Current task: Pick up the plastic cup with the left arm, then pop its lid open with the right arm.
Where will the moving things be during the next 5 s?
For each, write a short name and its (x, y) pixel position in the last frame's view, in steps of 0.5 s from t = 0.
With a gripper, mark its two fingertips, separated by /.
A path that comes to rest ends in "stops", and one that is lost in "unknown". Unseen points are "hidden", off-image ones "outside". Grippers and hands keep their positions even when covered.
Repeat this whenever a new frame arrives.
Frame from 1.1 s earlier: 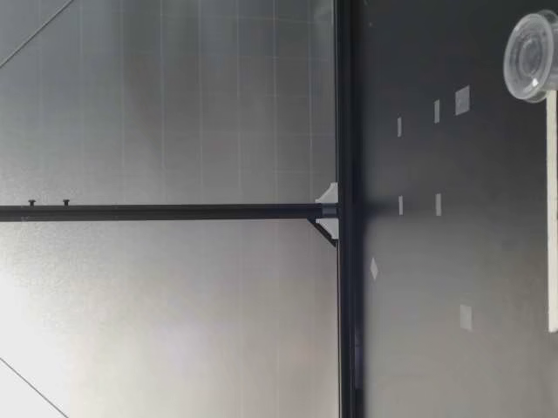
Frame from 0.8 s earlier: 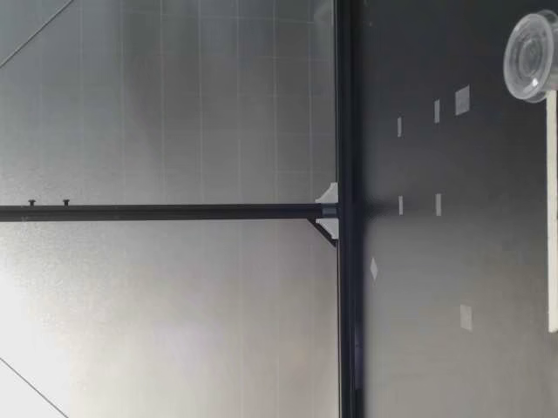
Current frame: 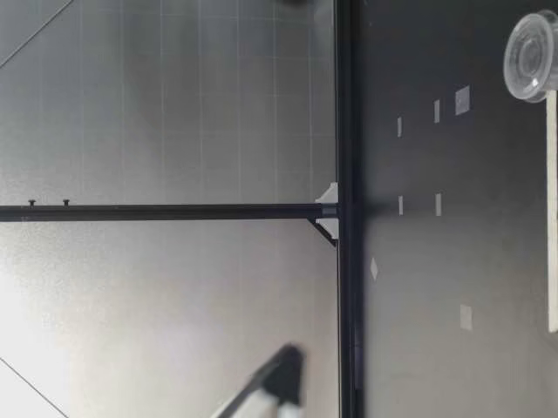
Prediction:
translucent plastic cup: (540, 57) (540, 57) (540, 57) (540, 57) (541, 57) (540, 55) (540, 52) (543, 52) (541, 50) (513, 63) (169, 198)
clear plastic lid: (528, 57) (528, 57) (528, 57) (529, 57) (529, 57) (530, 48) (531, 38) (537, 30) (535, 29) (507, 41) (145, 192)
left gripper: (296, 347)/(289, 345) (424, 263)/(414, 259) (510, 185)/(472, 192) (534, 150)/(499, 154) (556, 115)/(526, 117) (556, 96)/(528, 98) (556, 77)/(531, 80) (556, 70)/(537, 76) (556, 63)/(529, 70) (530, 71)/(503, 77) (182, 207)/(178, 209)
right gripper: (299, 3)/(290, 2) (459, 25)/(452, 30) (496, 24)/(487, 32) (504, 20)/(495, 29) (513, 17)/(503, 25) (532, 16)/(522, 24) (551, 15)/(541, 23) (556, 8)/(549, 15) (556, 7)/(548, 14) outside (206, 0)/(235, 9)

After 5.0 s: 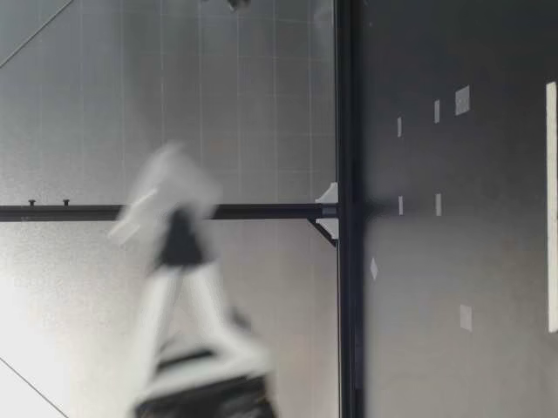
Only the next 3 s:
translucent plastic cup: (169, 198) (165, 207) (170, 205) (175, 202) (180, 199) (182, 198) (185, 196)
clear plastic lid: (145, 192) (138, 204) (143, 202) (313, 194) (484, 185) (533, 158) (533, 158)
left gripper: (182, 207)/(178, 209) (174, 212)/(180, 215) (180, 210)/(186, 213) (186, 205)/(192, 209) (193, 200)/(199, 204) (196, 198)/(202, 202) (199, 196)/(205, 201)
right gripper: (206, 0)/(235, 9) (133, 142)/(224, 168) (92, 133)/(186, 164) (117, 120)/(171, 137) (141, 107)/(157, 110) (148, 95)/(155, 95) (165, 97)/(172, 97)

